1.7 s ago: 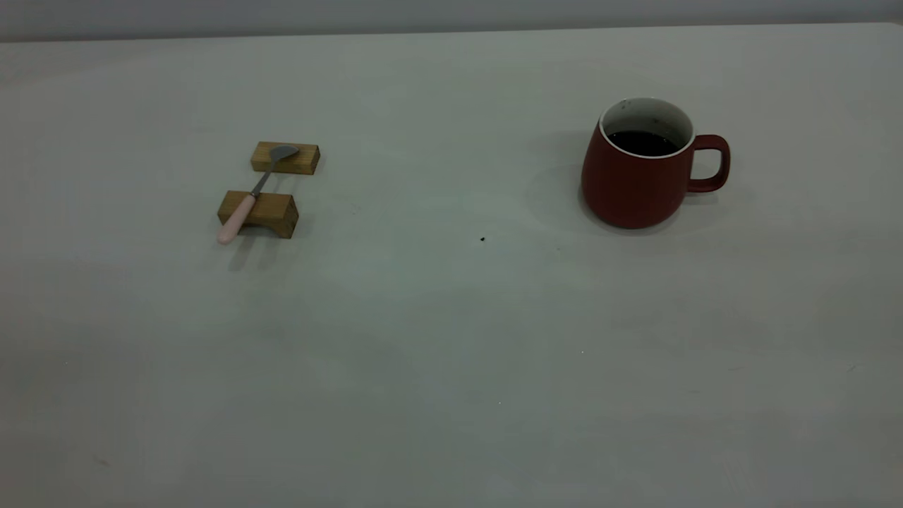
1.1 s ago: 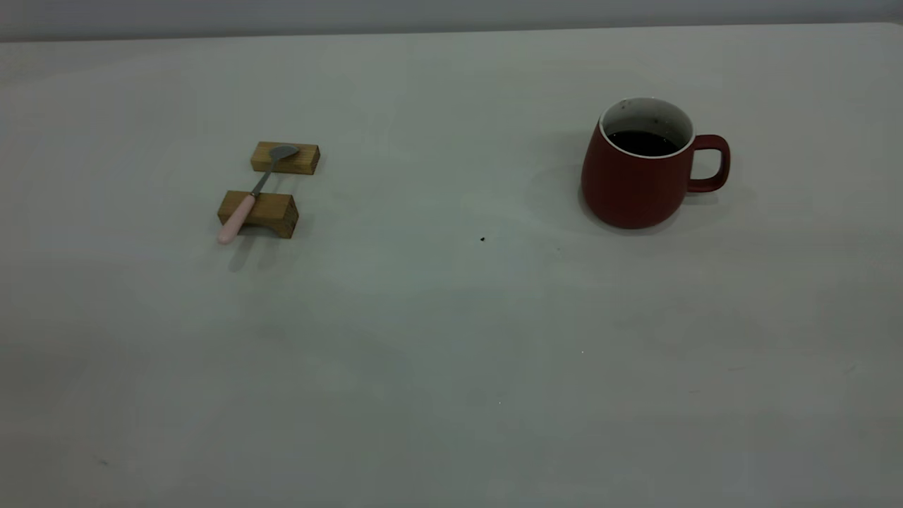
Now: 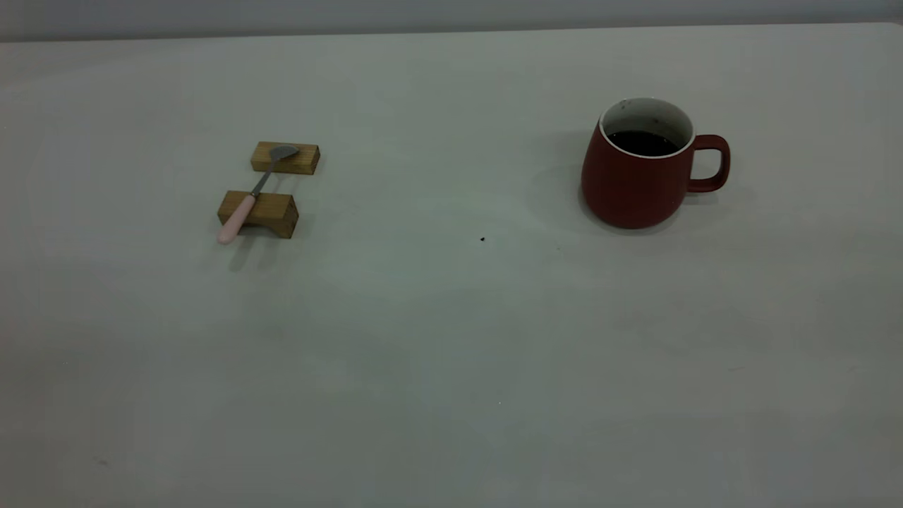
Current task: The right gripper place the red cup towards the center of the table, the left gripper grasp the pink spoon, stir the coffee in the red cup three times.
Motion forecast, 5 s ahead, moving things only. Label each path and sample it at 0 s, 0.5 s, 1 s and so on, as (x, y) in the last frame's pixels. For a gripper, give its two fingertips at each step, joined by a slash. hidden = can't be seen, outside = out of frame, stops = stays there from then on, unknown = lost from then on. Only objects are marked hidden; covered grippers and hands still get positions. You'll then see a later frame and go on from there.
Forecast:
red cup: (648, 164) (648, 164) (648, 164) (648, 164) (648, 164) (648, 164) (634, 165) (616, 166) (562, 176) (507, 186) (483, 190)
right gripper: outside outside outside (832, 147)/(813, 134) (779, 170)/(769, 151) (744, 178)/(738, 154) (706, 179)/(704, 156) (659, 183)/(663, 161) (613, 188)/(614, 165) (568, 193)/(565, 169) (556, 186)/(550, 164)

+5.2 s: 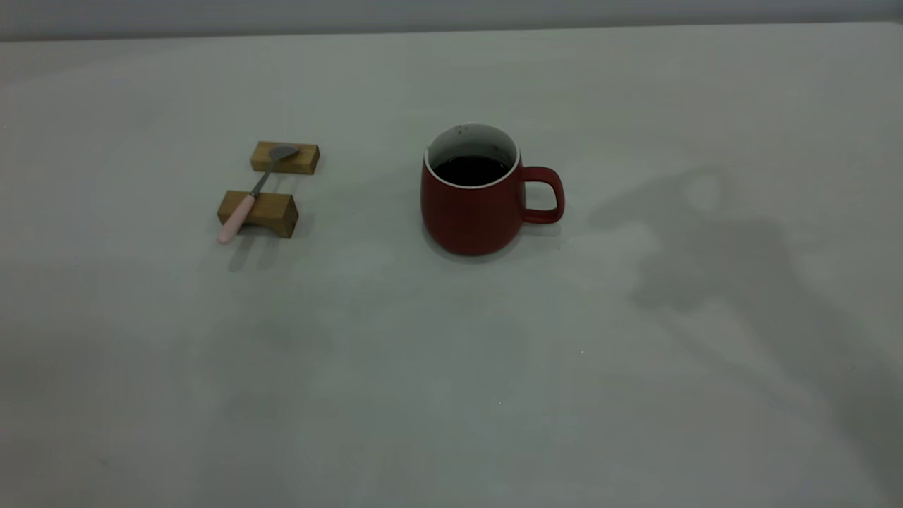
left gripper: outside outside outside outside outside outside outside outside (107, 178)/(186, 181) (131, 190)/(198, 192) (172, 210)/(218, 212)

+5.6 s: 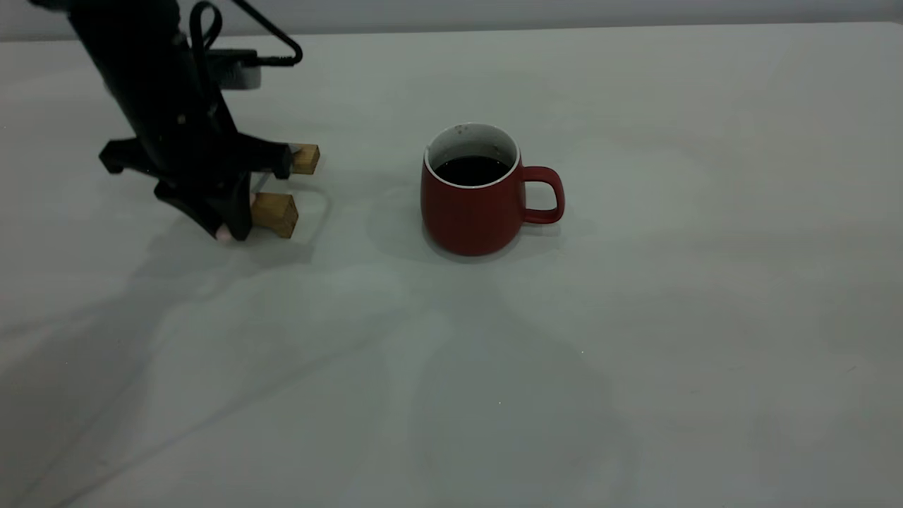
pink-handled spoon: (255, 192) (264, 71) hidden (455, 2) (490, 26) (510, 103) (506, 145) (496, 151) (474, 149) (479, 135) (479, 135)
left gripper: (220, 234)/(241, 236) (231, 92)/(258, 95) outside outside outside (541, 73)/(559, 48) (539, 120)/(556, 94) (527, 125)/(544, 99) (503, 124)/(521, 100) (509, 111)/(527, 85) (509, 111)/(528, 86)

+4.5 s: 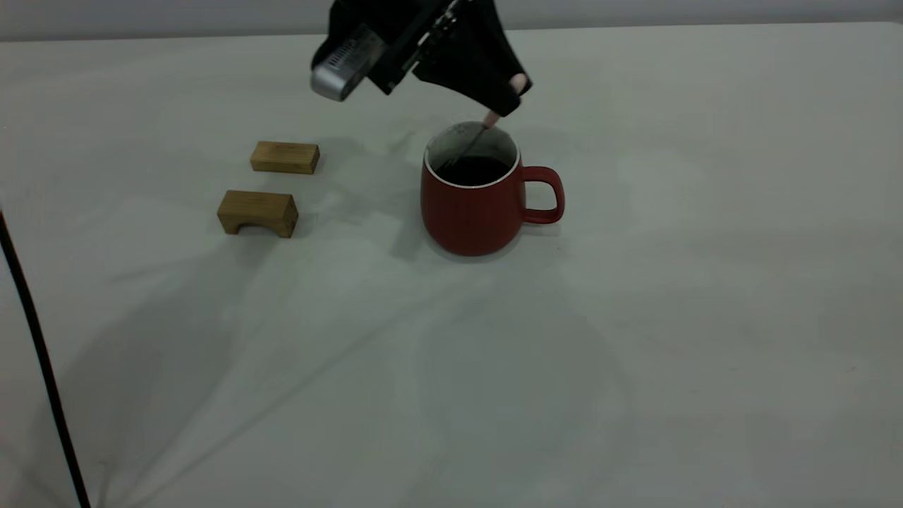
pink-handled spoon: (480, 134) (479, 135) (483, 150) (488, 168) stops
left gripper: (509, 110)/(528, 85) (509, 111)/(528, 86) (515, 123)/(533, 99) (520, 135)/(537, 112) (463, 92)/(491, 56) outside outside outside outside outside outside

